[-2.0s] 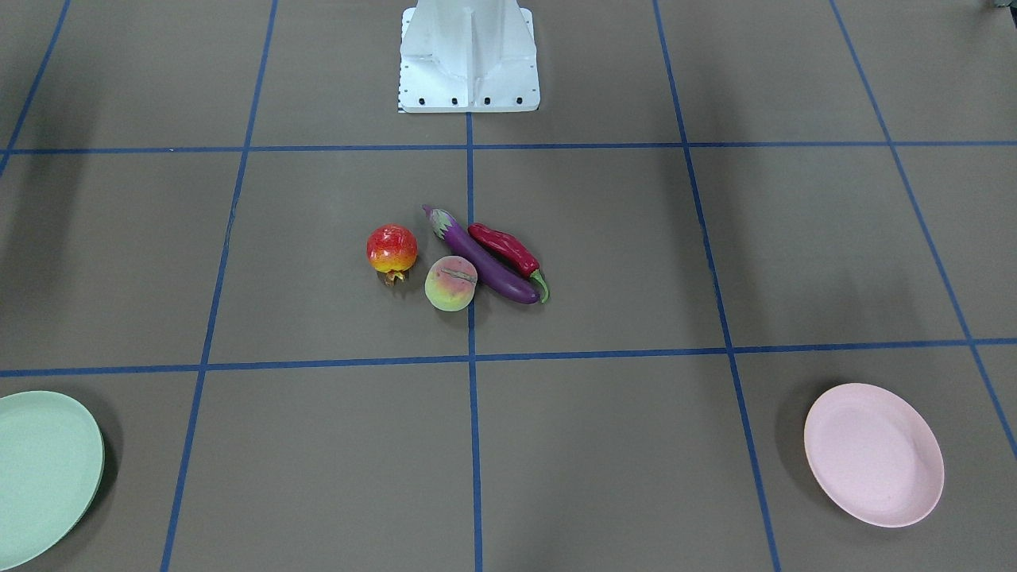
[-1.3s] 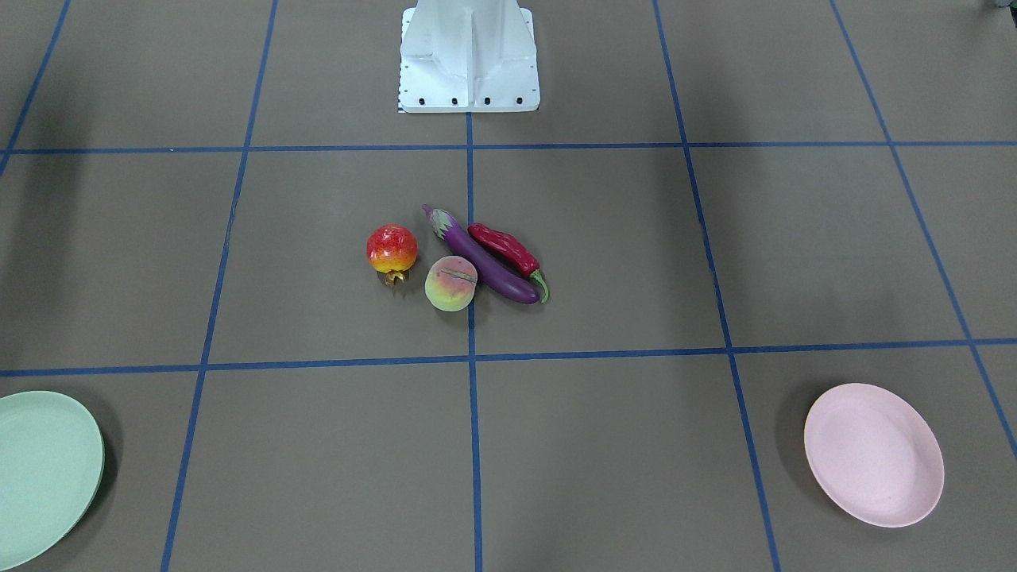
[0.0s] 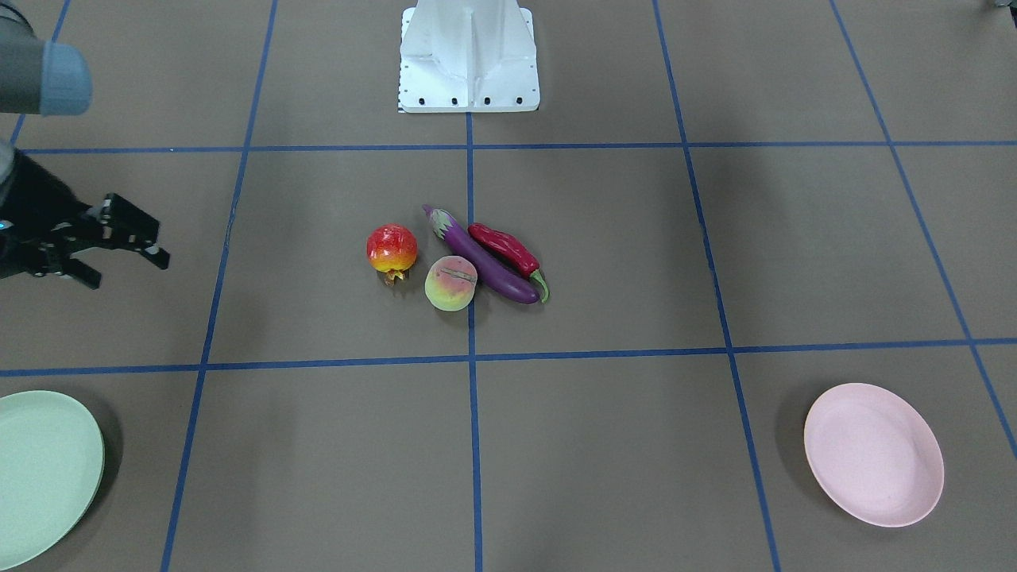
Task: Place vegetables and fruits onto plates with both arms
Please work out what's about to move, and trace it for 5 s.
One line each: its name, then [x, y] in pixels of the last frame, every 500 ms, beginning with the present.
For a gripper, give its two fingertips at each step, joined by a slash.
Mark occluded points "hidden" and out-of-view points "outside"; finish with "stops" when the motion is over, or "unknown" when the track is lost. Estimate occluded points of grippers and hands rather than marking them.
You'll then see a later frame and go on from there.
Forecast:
red pomegranate: [391, 251] [391, 251] [391, 251] [391, 251] [390, 252] [387, 254] [385, 256] [347, 274] [247, 320] [126, 377] [45, 434]
robot's right gripper: [167, 264]/[102, 283] [383, 238]/[323, 242] [436, 245]/[380, 239] [412, 250]/[354, 246] [411, 244]/[354, 242] [413, 240]/[358, 238] [410, 243]/[365, 241] [384, 260]/[335, 259] [271, 305]/[214, 312] [148, 361]/[87, 376] [71, 410]/[12, 430]

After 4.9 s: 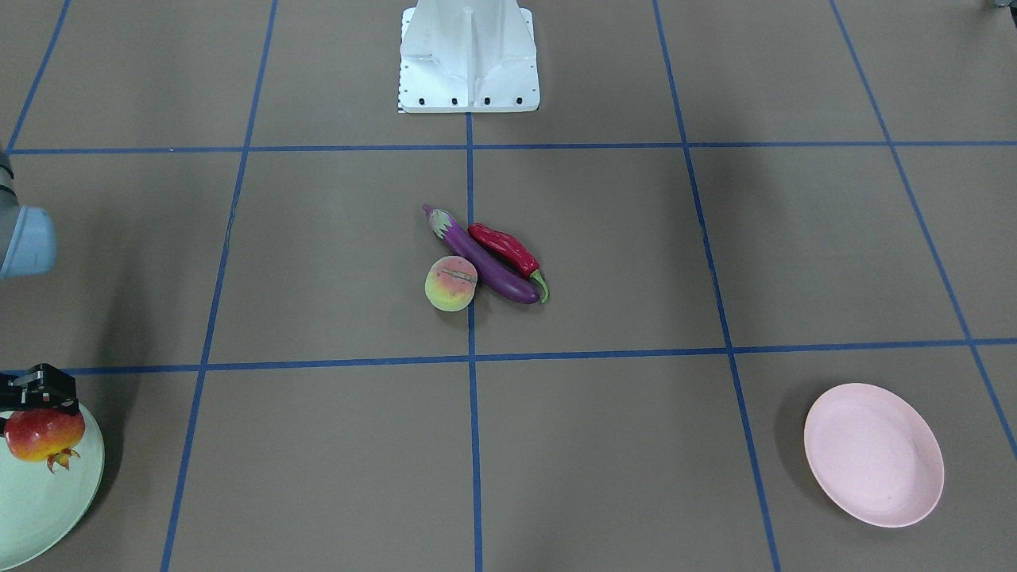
green-pink peach: [451, 283] [451, 283] [451, 283] [451, 283] [451, 283] [451, 283] [450, 284] [448, 284] [420, 305] [377, 335] [335, 365]
robot's right gripper: [75, 408]/[16, 428] [62, 414]/outside [130, 411]/[56, 429] [328, 365]/[263, 368] [466, 303]/[405, 296] [480, 280]/[422, 269] [479, 273]/[423, 262] [474, 279]/[419, 268] [472, 280]/[421, 269] [463, 288]/[418, 281] [387, 338]/[333, 339]

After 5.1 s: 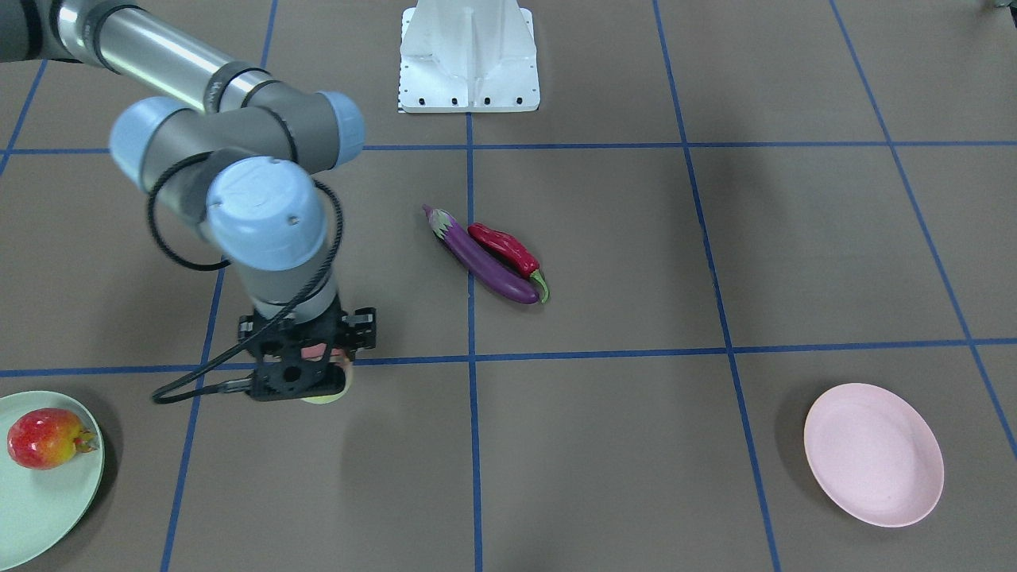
green-pink peach: [324, 373] [214, 409] [104, 445] [2, 478] [6, 477] stops
robot's left gripper: outside outside outside outside outside outside [938, 261]/[877, 250] [737, 263]/[682, 266] [588, 232]/[538, 249] [545, 235]/[499, 260] [545, 238]/[500, 263]
robot's right gripper: [349, 353]/[292, 358] [179, 396]/[115, 415] [32, 432]/outside [3, 456]/outside [20, 462]/outside [106, 447]/[29, 469] [131, 423]/[56, 443] [126, 405]/[52, 424] [125, 401]/[50, 421] [128, 400]/[54, 419] [137, 397]/[64, 417]

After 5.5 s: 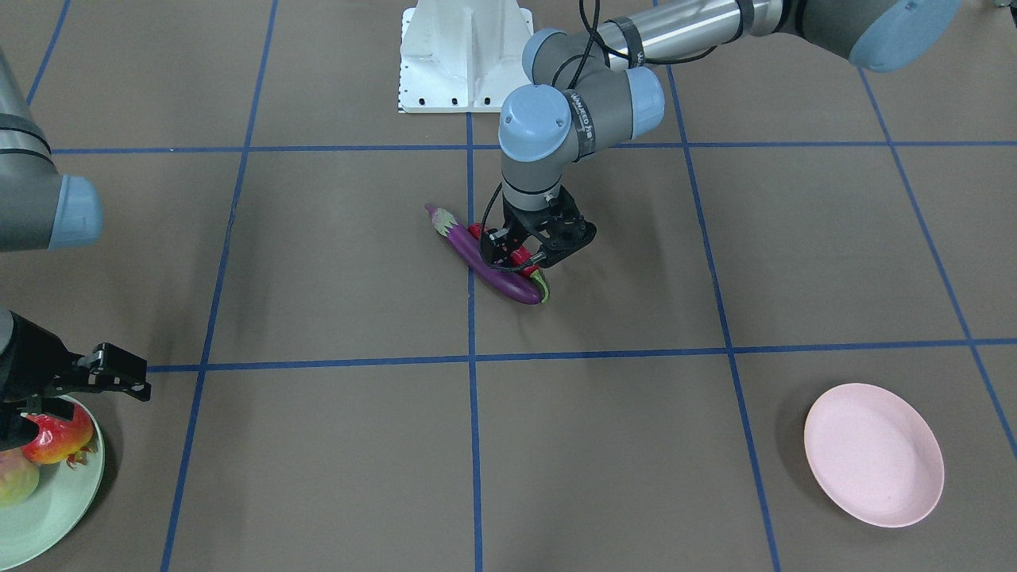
red chili pepper: [510, 253] [510, 253] [510, 253] [510, 253] [510, 253] [510, 253] [510, 253] [517, 248] [526, 242] [536, 236] [656, 282]
robot's left gripper: [550, 238]/[506, 264] [549, 236]/[505, 261] [545, 236]/[504, 258] [539, 242]/[510, 257] [536, 245]/[507, 260] [535, 247]/[506, 262] [535, 248]/[506, 263] [533, 249]/[504, 263] [525, 253]/[510, 261] [545, 243]/[528, 249] [645, 266]/[626, 270]
robot's right gripper: [146, 394]/[73, 414] [148, 395]/[76, 415] [149, 395]/[76, 415] [151, 395]/[79, 414] [154, 394]/[82, 414] [156, 393]/[85, 413] [158, 393]/[87, 413] [159, 393]/[88, 413] stops

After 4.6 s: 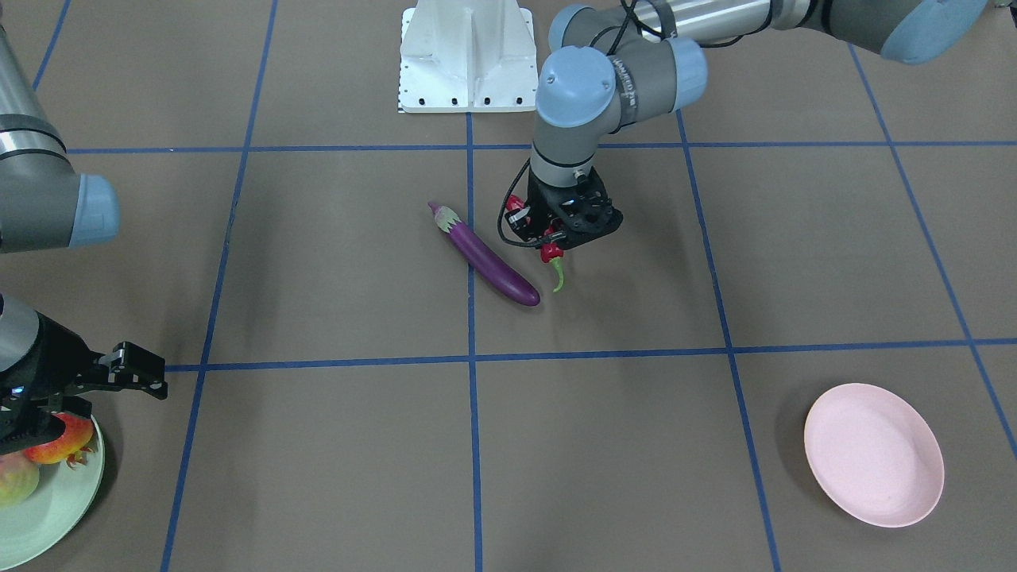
red chili pepper: [537, 235] [679, 292] [818, 349] [932, 408] [918, 425] [905, 443] [898, 451] stops
robot's left gripper: [555, 241]/[539, 247] [667, 276]/[647, 280] [842, 364]/[819, 368] [956, 423]/[933, 425] [965, 447]/[943, 451] [949, 461]/[895, 471] [836, 405]/[776, 421] [622, 300]/[569, 317] [532, 263]/[482, 289] [511, 264]/[465, 293] [513, 262]/[471, 288]
robot's right gripper: [163, 392]/[91, 412] [167, 391]/[96, 410] [163, 388]/[91, 407] [88, 371]/[11, 390] outside outside outside outside stops

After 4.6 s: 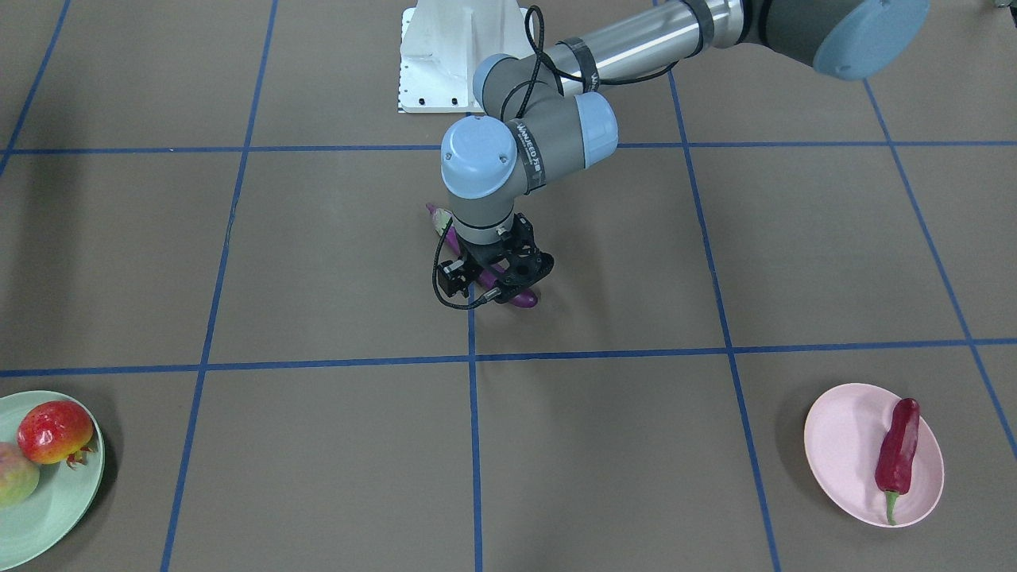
purple eggplant: [481, 262] [483, 262] [484, 262] [536, 285] [656, 337] [775, 389] [849, 424] [877, 443] [860, 443] [852, 441] [850, 437]
robot's left gripper: [511, 264]/[466, 292] [513, 262]/[472, 288] [507, 269]/[480, 286] [502, 276]/[482, 287] [553, 312]/[527, 318] [737, 394]/[706, 387] [890, 459]/[862, 442] [891, 468]/[859, 452] [900, 473]/[830, 441] [942, 459]/[867, 429] outside/[989, 361]

